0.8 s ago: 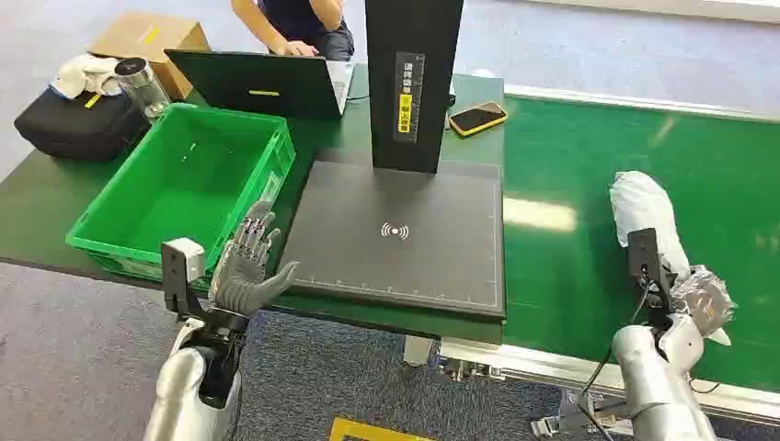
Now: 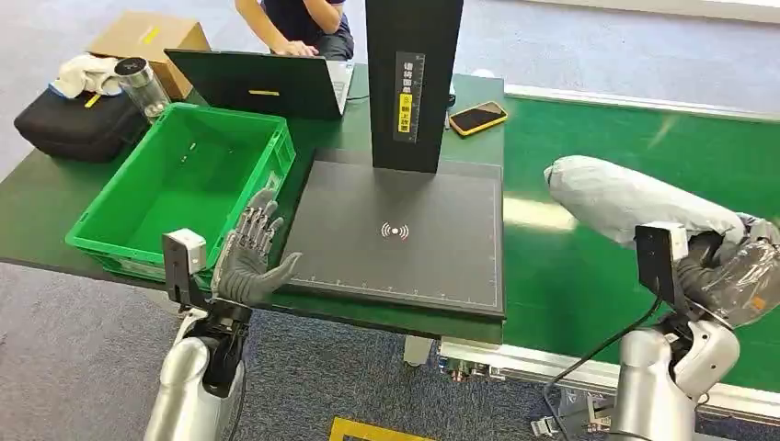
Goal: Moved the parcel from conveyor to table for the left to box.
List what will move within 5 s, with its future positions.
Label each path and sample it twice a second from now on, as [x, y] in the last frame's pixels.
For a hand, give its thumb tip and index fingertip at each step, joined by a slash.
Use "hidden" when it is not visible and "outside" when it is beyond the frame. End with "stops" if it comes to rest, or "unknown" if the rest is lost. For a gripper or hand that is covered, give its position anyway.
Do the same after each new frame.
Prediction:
white plastic parcel with red print: [658, 212] [571, 223] [484, 235] [397, 246] [395, 240] [405, 239] [403, 245] stops
left robot hand: [300, 253]/[272, 191] [307, 251]/[280, 188] [314, 249]/[288, 185] [321, 246]/[296, 182] [324, 245]/[300, 182] [324, 247]/[301, 185] [333, 251]/[311, 186] [341, 258]/[319, 190] [350, 267]/[326, 191] [360, 276]/[333, 191] [375, 272]/[366, 186]
right robot hand: [713, 236]/[750, 227] [613, 251]/[639, 234] [513, 266]/[529, 242] [413, 281]/[418, 250] [414, 273]/[419, 242] [429, 275]/[436, 249] [418, 281]/[434, 214] [409, 316]/[445, 242] [435, 304]/[481, 233] [461, 292]/[518, 224] [473, 292]/[535, 227]
human hand on the right: outside outside outside outside [279, 39]/[273, 43] [290, 47]/[285, 54] stops

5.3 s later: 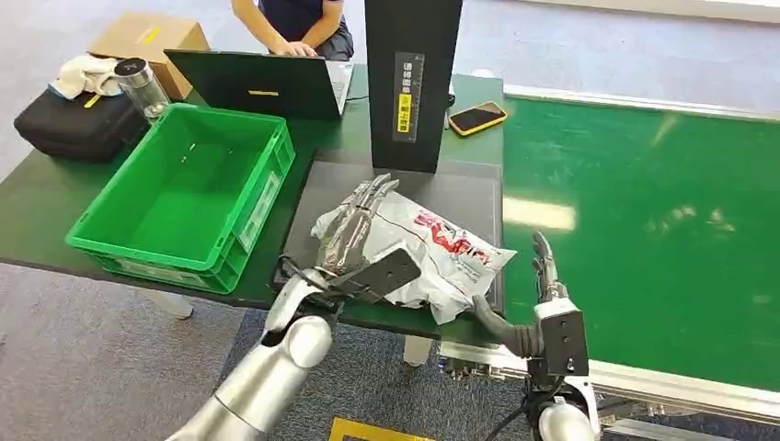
white plastic parcel with red print: [407, 250] [408, 253] [408, 256] [409, 256] [406, 245] [378, 203] [318, 170] [250, 176] [182, 183] [163, 198] [174, 216]
left robot hand: [388, 264]/[397, 182] [392, 265]/[397, 211] [395, 266]/[396, 237] [391, 268]/[397, 244] [382, 260]/[386, 233] [355, 228]/[344, 190] [303, 199]/[281, 158] [239, 201]/[216, 164] [176, 203]/[151, 170] [118, 197]/[73, 164] [76, 189]/[2, 154]
right robot hand: [475, 296]/[537, 233] [483, 297]/[549, 237] [489, 298]/[558, 240] [490, 297]/[559, 239] [493, 295]/[562, 239] [499, 298]/[570, 241] [505, 300]/[577, 245] [508, 302]/[582, 247] stops

